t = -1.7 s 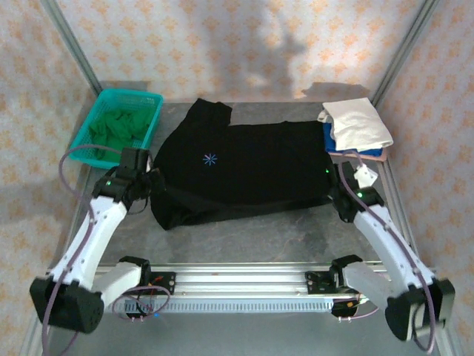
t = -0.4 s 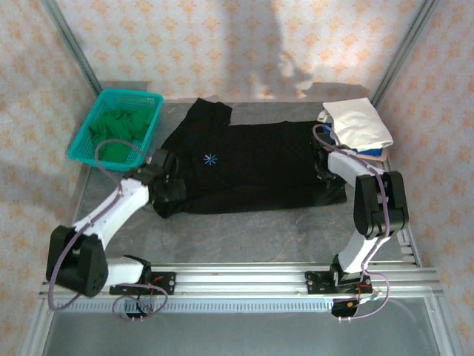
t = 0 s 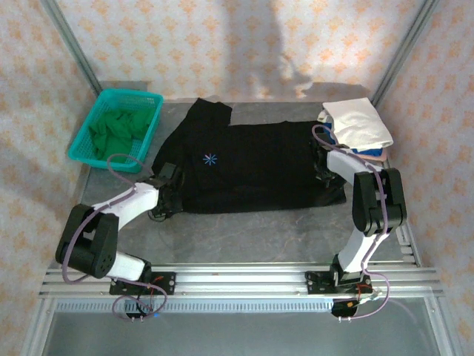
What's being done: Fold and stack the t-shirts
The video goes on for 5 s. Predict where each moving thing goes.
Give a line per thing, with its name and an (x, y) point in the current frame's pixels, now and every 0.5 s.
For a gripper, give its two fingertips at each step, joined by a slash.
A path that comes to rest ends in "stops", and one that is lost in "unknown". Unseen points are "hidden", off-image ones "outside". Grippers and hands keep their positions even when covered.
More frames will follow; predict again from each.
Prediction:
robot's left gripper: (166, 210)/(170, 209) (154, 205)/(154, 205) (143, 211)/(148, 209) (130, 199)/(147, 193) (177, 188)/(192, 185) (194, 177)/(194, 177) (186, 185)/(198, 184) (194, 180)/(194, 180) (189, 178)/(197, 177) (164, 196)/(180, 192) (183, 193)/(198, 190)
robot's right gripper: (339, 181)/(339, 181) (338, 183)/(338, 183) (338, 184)/(339, 184) (337, 183)/(346, 188) (311, 197)/(321, 201) (314, 198)/(324, 202) (318, 199)/(328, 204) stops

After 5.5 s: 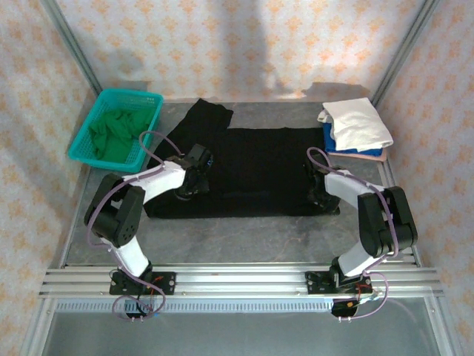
robot's left gripper: (192, 189)/(201, 188) (189, 188)/(200, 187) (189, 190)/(199, 189) (193, 187)/(194, 187) (209, 165)/(209, 165) (206, 162)/(229, 163) (154, 196)/(176, 189) (143, 212)/(162, 201) (144, 211)/(164, 199) (146, 206)/(170, 194) (164, 188)/(187, 180)
robot's right gripper: (320, 201)/(331, 206) (320, 201)/(331, 206) (320, 201)/(331, 206) (320, 201)/(331, 206) (320, 201)/(331, 206) (318, 195)/(330, 201) (240, 173)/(253, 174) (264, 193)/(277, 193) (297, 191)/(309, 194) (303, 188)/(317, 193) (319, 197)/(331, 203)

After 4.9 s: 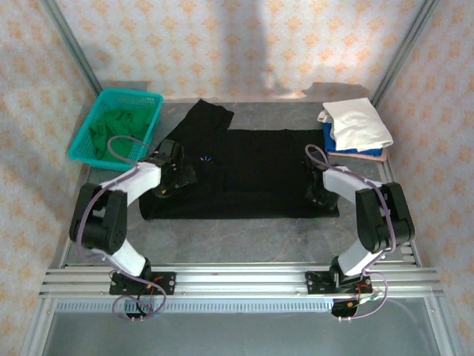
black t-shirt with blue star: (236, 170) (236, 169) (236, 174) (236, 180) (236, 184) stops
robot's left gripper: (165, 188)/(189, 179) (160, 190)/(184, 181) (149, 203)/(174, 193) (182, 118)/(207, 115) (186, 120)/(208, 119) (181, 120)/(192, 116) (192, 118)/(192, 118) (183, 107)/(189, 105) (189, 121)/(208, 117) (188, 123)/(203, 121) (191, 124)/(192, 123)
robot's right gripper: (316, 199)/(329, 204) (295, 177)/(309, 183) (298, 204)/(313, 210) (299, 141)/(314, 147) (305, 142)/(319, 145) (307, 143)/(314, 145) (310, 145)/(310, 145) (315, 160)/(315, 160) (311, 162)/(311, 162) (311, 166)/(311, 166) (313, 157)/(313, 157)

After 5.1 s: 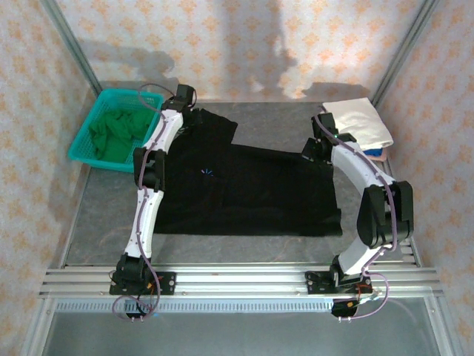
black t-shirt with blue star: (236, 186) (236, 189) (241, 202) (241, 202) (241, 202) (240, 208) stops
robot's left gripper: (193, 124)/(193, 124) (189, 128)/(189, 128) (182, 187)/(185, 186) (167, 175)/(184, 170) (173, 180)/(186, 176) (168, 193)/(175, 190) (167, 194)/(174, 191) (163, 193)/(174, 189) (187, 166)/(200, 164) (191, 169)/(203, 169) (195, 166)/(197, 166)
robot's right gripper: (313, 156)/(313, 156) (317, 163)/(317, 163) (322, 194)/(323, 195) (327, 189)/(337, 197) (324, 190)/(330, 195) (334, 196)/(335, 196) (334, 186)/(343, 194) (328, 204)/(337, 211) stops

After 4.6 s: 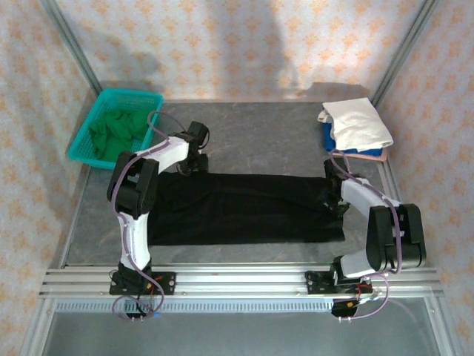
robot's left gripper: (192, 169)/(202, 169) (196, 166)/(197, 166) (199, 169)/(199, 169) (202, 189)/(206, 190) (191, 204)/(212, 205) (164, 200)/(186, 192) (183, 193)/(183, 193) (190, 211)/(190, 211) (171, 232)/(189, 225) (163, 223)/(177, 216) (170, 230)/(185, 223)

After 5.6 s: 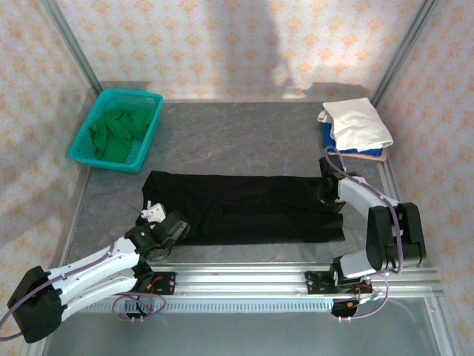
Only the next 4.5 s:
robot's left gripper: (167, 231)/(176, 226) (169, 227)/(170, 227) (165, 230)/(177, 225) (170, 223)/(174, 221) (165, 227)/(175, 223) (171, 229)/(176, 228) (172, 222)/(172, 222) (173, 205)/(173, 205) (163, 203)/(163, 203) (159, 223)/(159, 223)

